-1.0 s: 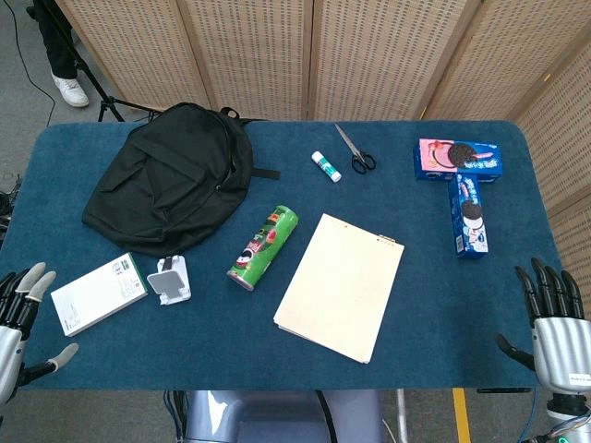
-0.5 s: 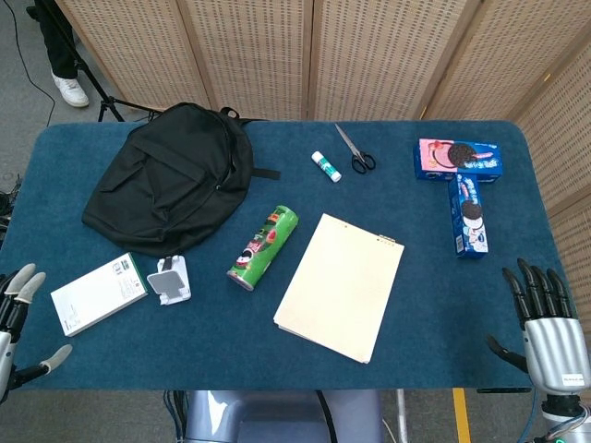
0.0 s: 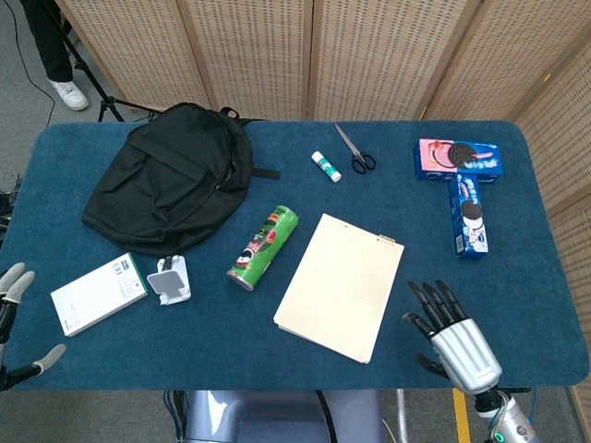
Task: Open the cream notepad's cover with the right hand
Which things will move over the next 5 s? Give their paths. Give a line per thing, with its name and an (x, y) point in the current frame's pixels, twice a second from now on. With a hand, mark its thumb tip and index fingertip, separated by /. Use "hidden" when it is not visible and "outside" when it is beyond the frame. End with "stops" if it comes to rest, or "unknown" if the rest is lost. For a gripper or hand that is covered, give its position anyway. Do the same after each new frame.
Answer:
cream notepad: (341, 287) (341, 287) (341, 287) (341, 287) (340, 286) (339, 283) (339, 282) (338, 282) (337, 292) (333, 306) (328, 317)
left robot hand: (64, 346)/(33, 273) (68, 346)/(40, 273) (71, 346)/(46, 272) (73, 345)/(49, 272) (74, 345)/(50, 271) (74, 345)/(50, 271) (74, 345)/(50, 271) (73, 345)/(49, 271) (75, 345)/(52, 271) stops
right robot hand: (417, 356)/(404, 317) (390, 360)/(373, 329) (372, 360)/(356, 335) (367, 359)/(351, 338) (363, 355)/(348, 335) (359, 351)/(344, 330) (356, 348)/(340, 325) (353, 345)/(339, 323) (347, 351)/(332, 335) (335, 362)/(321, 351) (324, 374)/(310, 368)

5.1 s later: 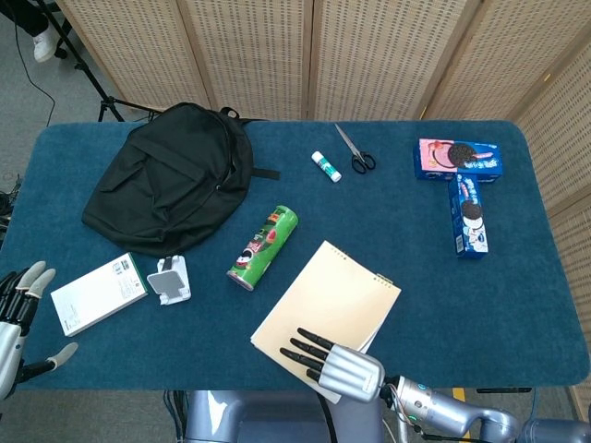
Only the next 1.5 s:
cream notepad: (327, 319) (325, 317) (328, 306) (352, 278)
right robot hand: (321, 377)/(307, 372) (316, 347)/(303, 336) (360, 267)/(357, 248) (432, 217)/(438, 199)

